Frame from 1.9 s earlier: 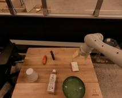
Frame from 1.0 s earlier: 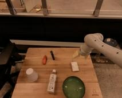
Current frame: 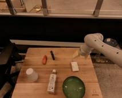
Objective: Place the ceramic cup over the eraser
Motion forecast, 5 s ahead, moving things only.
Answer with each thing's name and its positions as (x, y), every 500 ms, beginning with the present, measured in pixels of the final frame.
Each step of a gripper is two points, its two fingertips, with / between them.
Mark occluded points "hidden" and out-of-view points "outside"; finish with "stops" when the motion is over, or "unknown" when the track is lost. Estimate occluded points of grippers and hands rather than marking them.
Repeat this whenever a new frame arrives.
robot's right gripper: (73, 58)/(85, 58) (71, 57)/(82, 57) (60, 56)/(71, 54) (54, 58)/(65, 54) (53, 58)/(63, 54) (43, 61)/(53, 56) (31, 65)/(41, 57) (30, 66)/(39, 58) (27, 70)/(37, 63) (24, 74)/(34, 65) (24, 77)/(34, 69)

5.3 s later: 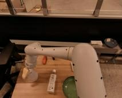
white cup: (32, 75) (31, 77) (31, 76) (35, 66) (39, 56) (42, 48) (46, 49) (51, 48) (51, 47) (52, 50) (52, 54)
robot's right gripper: (24, 78)/(34, 70) (25, 79)/(32, 73) (29, 74)/(30, 73) (32, 68)/(33, 68) (39, 56)/(39, 56) (41, 45)/(42, 45) (44, 47)/(44, 46) (49, 44)/(50, 44) (50, 44)/(52, 43) (47, 46)/(55, 42) (47, 47)/(55, 44)

